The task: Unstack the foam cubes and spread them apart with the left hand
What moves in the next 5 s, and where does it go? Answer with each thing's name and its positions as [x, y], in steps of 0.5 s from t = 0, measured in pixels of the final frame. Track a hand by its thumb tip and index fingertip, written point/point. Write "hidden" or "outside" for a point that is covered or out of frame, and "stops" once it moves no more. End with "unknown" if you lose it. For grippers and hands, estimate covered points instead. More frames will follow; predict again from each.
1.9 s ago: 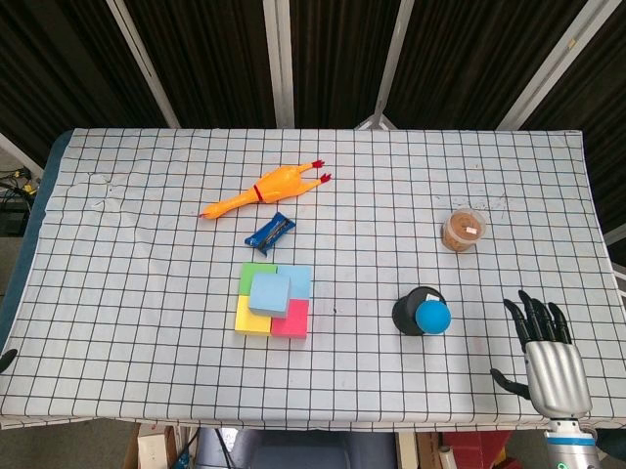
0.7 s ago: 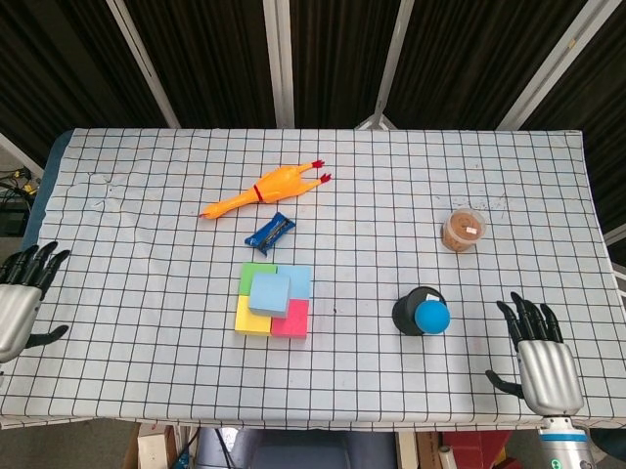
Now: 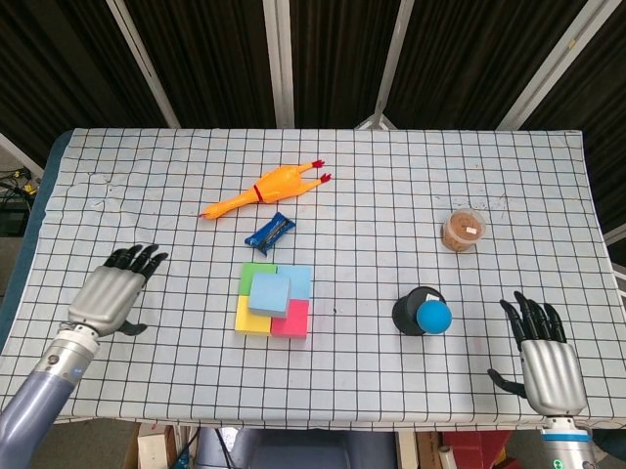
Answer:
light blue foam cube: [270, 295] [270, 295] [270, 295] [273, 292] [235, 270] [170, 252] [132, 237] [177, 255] [177, 263] stops
left robot hand: [147, 326]/[167, 255] [202, 323]/[226, 255] [238, 317]/[261, 252] [261, 314]/[283, 265] [222, 292]/[246, 245] [158, 275]/[179, 227] [130, 257]/[139, 209] [191, 264]/[205, 204] [202, 277]/[220, 212] [182, 324]/[210, 262] [211, 346]/[242, 287]

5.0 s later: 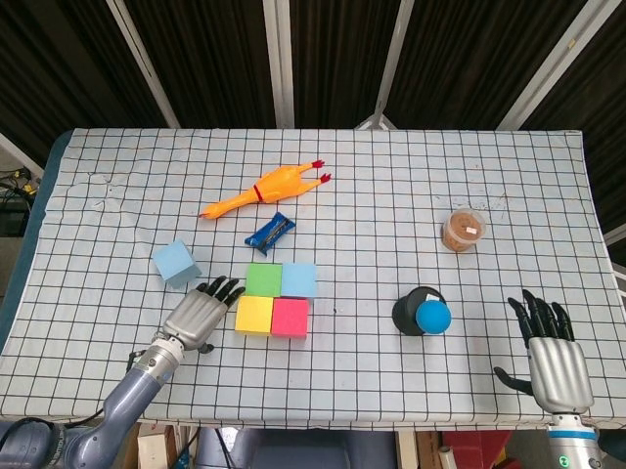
yellow foam cube: [254, 315] [254, 316] [242, 306] [233, 278] [234, 237] [235, 224] stops
green foam cube: [264, 282] [293, 281] [296, 282] [296, 282] [296, 282] [296, 282] [296, 282] [296, 282] [301, 281] stops
light blue foam cube: [298, 282] [327, 278] [329, 278] [330, 278] [330, 278] [330, 278] [330, 278] [330, 278] [334, 278] [338, 278] [339, 278]
red foam cube: [290, 319] [290, 319] [290, 319] [290, 319] [290, 319] [290, 319] [290, 319] [290, 319] [297, 319] [305, 318] [310, 318]
left robot hand: [213, 347]/[245, 288] [246, 342]/[275, 289] [239, 329]/[261, 282] [229, 300]/[248, 255] [227, 256]/[242, 208] [243, 251]/[258, 194] [260, 282]/[283, 217] [264, 310]/[288, 249] [279, 316]/[302, 259] [289, 311]/[313, 261] [293, 302]/[316, 261]
right robot hand: [494, 368]/[509, 298] [497, 367]/[512, 297] [497, 367]/[512, 298] [496, 367]/[510, 298] [498, 366]/[514, 296] [499, 366]/[515, 296] [499, 366]/[515, 296] [503, 364]/[521, 294] [507, 363]/[526, 293] stops

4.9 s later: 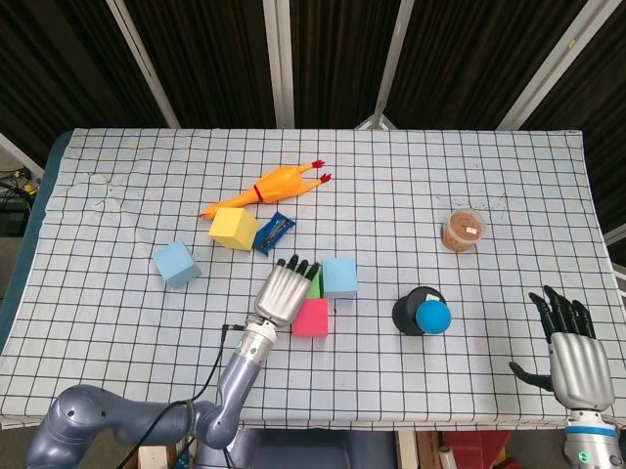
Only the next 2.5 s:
green foam cube: [302, 279] [292, 272] [253, 297] [227, 319] [223, 330] [222, 329]
left robot hand: [295, 304]/[319, 264] [284, 295]/[305, 250] [245, 319]/[267, 271] [214, 339]/[243, 287] [194, 346]/[230, 285] [181, 342]/[216, 276]

